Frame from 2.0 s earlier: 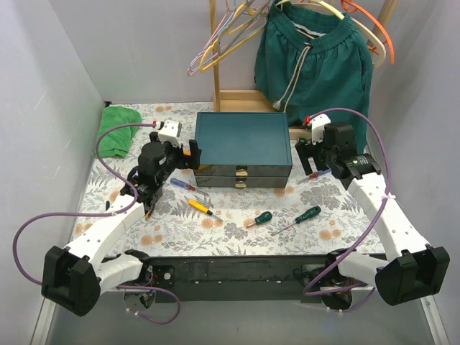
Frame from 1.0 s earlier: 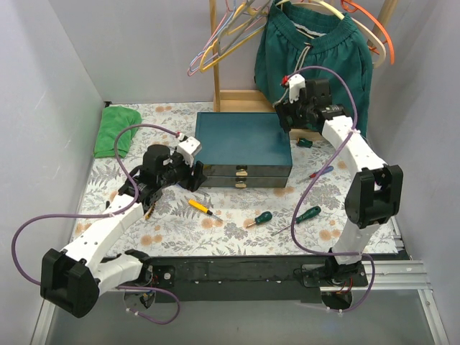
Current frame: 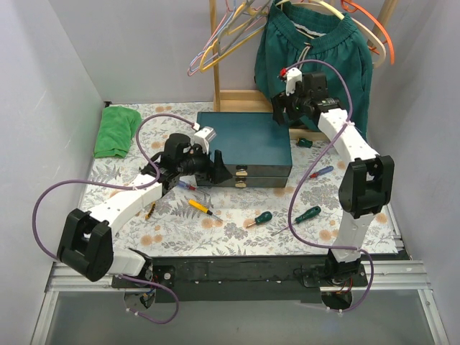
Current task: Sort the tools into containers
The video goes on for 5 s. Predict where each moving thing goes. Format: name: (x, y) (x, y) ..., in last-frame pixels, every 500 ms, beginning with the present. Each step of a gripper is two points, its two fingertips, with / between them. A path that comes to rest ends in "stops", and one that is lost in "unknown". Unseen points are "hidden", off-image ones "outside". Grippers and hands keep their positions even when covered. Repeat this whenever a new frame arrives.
clear plastic drawer: (241, 172) (241, 172) (241, 172) (241, 172) (241, 172) (241, 173) (241, 174) (241, 180) (241, 188) stops
robot's left gripper: (220, 169)/(233, 175) (237, 168)/(248, 168) (248, 171)/(260, 174) (247, 169)/(253, 188) (242, 173)/(246, 194) (242, 170)/(247, 191) (242, 174)/(246, 194) (242, 194)/(243, 215) (248, 184)/(250, 210) (206, 126)/(225, 143) (175, 114)/(197, 120)
robot's right gripper: (274, 117)/(292, 107) (279, 116)/(299, 105) (280, 120)/(299, 109) (282, 121)/(301, 109) (288, 115)/(309, 101) (289, 121)/(309, 107) (289, 121)/(309, 107) (290, 122)/(311, 109) (298, 133)/(318, 119) (303, 161)/(314, 146) (305, 149)/(313, 134)

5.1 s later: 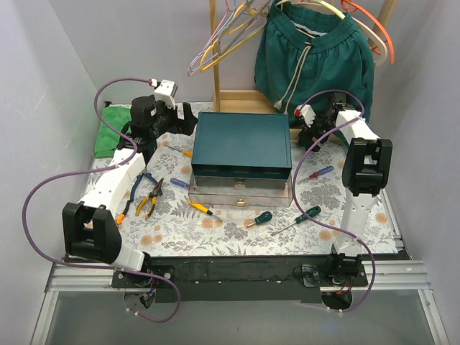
stubby green screwdriver with orange cap: hidden hidden hidden (300, 161) (265, 165) (265, 189) stops
blue and red screwdriver: (316, 175) (316, 175) (316, 175) (316, 175) (316, 175) (316, 175) (316, 175) (316, 175) (312, 170) (289, 149) (239, 185)
robot's left gripper: (176, 113)/(197, 119) (175, 115)/(197, 120) (173, 117)/(195, 123) (171, 116)/(194, 123) (171, 118)/(194, 125) (169, 119)/(192, 126) (169, 122)/(192, 130) (163, 134)/(185, 141) (160, 133)/(182, 140) (162, 125)/(185, 132) (157, 127)/(181, 135)
robot's right gripper: (306, 149)/(314, 135) (307, 153)/(311, 141) (308, 154)/(309, 150) (318, 157)/(320, 151) (265, 172)/(264, 165) (285, 167)/(285, 154) (326, 177)/(326, 166) (320, 174)/(318, 164) (327, 177)/(326, 176) (286, 150)/(285, 147) (252, 186)/(250, 173)

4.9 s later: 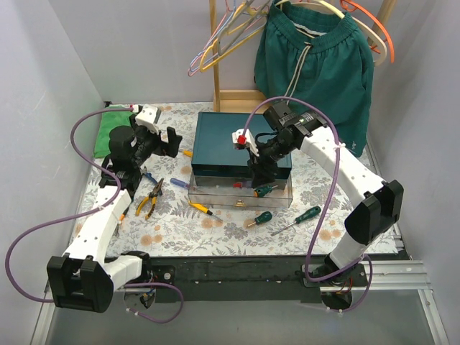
blue and red screwdriver: (239, 185) hidden hidden hidden (226, 172) (229, 184) (233, 195) (232, 201) stops
long green screwdriver: (298, 220) (298, 220) (298, 220) (296, 220) (316, 222) (316, 189) (276, 151) (231, 178) (229, 193) stops
robot's left gripper: (158, 127)/(182, 135) (159, 128)/(182, 136) (162, 131)/(184, 138) (161, 123)/(183, 130) (163, 117)/(185, 124) (164, 113)/(186, 120) (163, 110)/(186, 115) (145, 118)/(166, 125) (170, 132)/(177, 145) (188, 145)/(189, 156) (186, 156)/(186, 159)
robot's right gripper: (251, 186)/(249, 174) (305, 195)/(304, 179) (317, 217)/(312, 204) (308, 215)/(306, 211) (326, 226)/(321, 216) (341, 193)/(340, 189) (277, 153)/(277, 147) (244, 179)/(242, 167) (252, 164)/(254, 149) (265, 153)/(270, 141) (267, 149)/(272, 136)

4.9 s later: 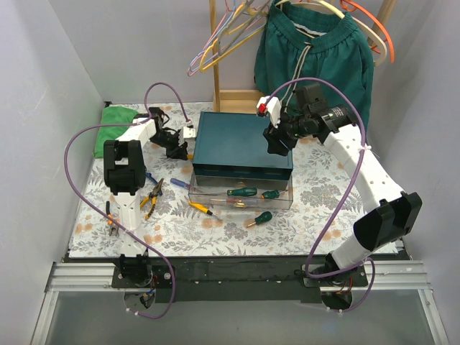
orange-handled screwdriver: (183, 155) (182, 133) (202, 139) (238, 187) (241, 187) stops
blue and red screwdriver: (189, 187) (189, 187) (189, 187) (189, 187) (189, 187) (189, 187) (191, 184) (164, 174) (191, 136) (229, 174) (231, 180)
blue-handled cutting pliers: (144, 182) (144, 182) (144, 182) (144, 182) (144, 182) (144, 182) (144, 182) (135, 183) stops
yellow-handled needle-nose pliers: (150, 199) (150, 199) (150, 199) (150, 199) (150, 199) (150, 199) (150, 199) (140, 203) (136, 205) stops
robot's left gripper: (187, 157)/(187, 159) (162, 138)/(164, 141) (224, 144)/(225, 147) (237, 146)/(241, 165) (170, 132)/(180, 144) (182, 167)/(183, 178) (182, 180)/(182, 184) (155, 176)/(155, 180) (171, 133)/(172, 138) (218, 158)/(220, 171) (163, 102)/(184, 110)
robot's right gripper: (267, 151)/(272, 139) (267, 142)/(273, 130) (283, 136)/(293, 124) (291, 137)/(302, 126) (286, 141)/(296, 130) (287, 143)/(297, 132) (287, 142)/(297, 130) (287, 140)/(296, 129) (287, 142)/(297, 131) (289, 145)/(299, 134) (288, 141)/(297, 130)

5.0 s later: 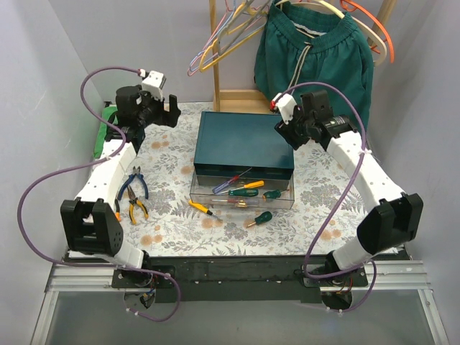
yellow and black screwdriver: (206, 211) (206, 211) (206, 211) (206, 211) (206, 211) (202, 208) (173, 170) (213, 139) (241, 182) (243, 184) (244, 185)
robot's left gripper: (161, 105)/(181, 111) (171, 148)/(187, 152) (184, 178)/(187, 191) (187, 188)/(186, 203) (195, 196)/(192, 208) (195, 206)/(193, 209) (161, 173)/(162, 177) (198, 137)/(199, 142) (226, 154)/(226, 170) (189, 83)/(211, 104) (129, 84)/(164, 100)
robot's right gripper: (287, 141)/(297, 129) (287, 131)/(296, 120) (288, 137)/(297, 126) (289, 138)/(298, 127) (291, 139)/(300, 127) (291, 137)/(300, 126) (287, 133)/(296, 122) (290, 142)/(300, 130) (284, 174)/(288, 157) (267, 237)/(256, 222) (257, 235)/(249, 225)

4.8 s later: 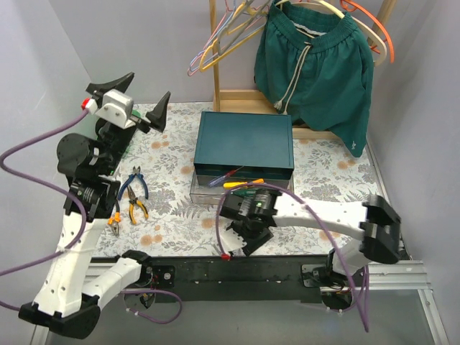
robot's left gripper: (135, 72)/(170, 90) (122, 94)/(158, 110) (125, 102)/(160, 117) (122, 105)/(157, 120) (130, 97)/(163, 112) (129, 97)/(161, 111) (136, 97)/(165, 111) (136, 96)/(165, 109) (131, 82)/(161, 96) (126, 87)/(155, 99) (134, 102)/(158, 110)
robot's right gripper: (260, 239)/(250, 227) (257, 230)/(249, 220) (259, 234)/(252, 226) (255, 230)/(255, 230) (238, 232)/(237, 230) (255, 236)/(246, 226) (261, 228)/(252, 218) (265, 228)/(261, 224) (231, 226)/(225, 221) (214, 183)/(212, 175) (220, 182)/(218, 163)

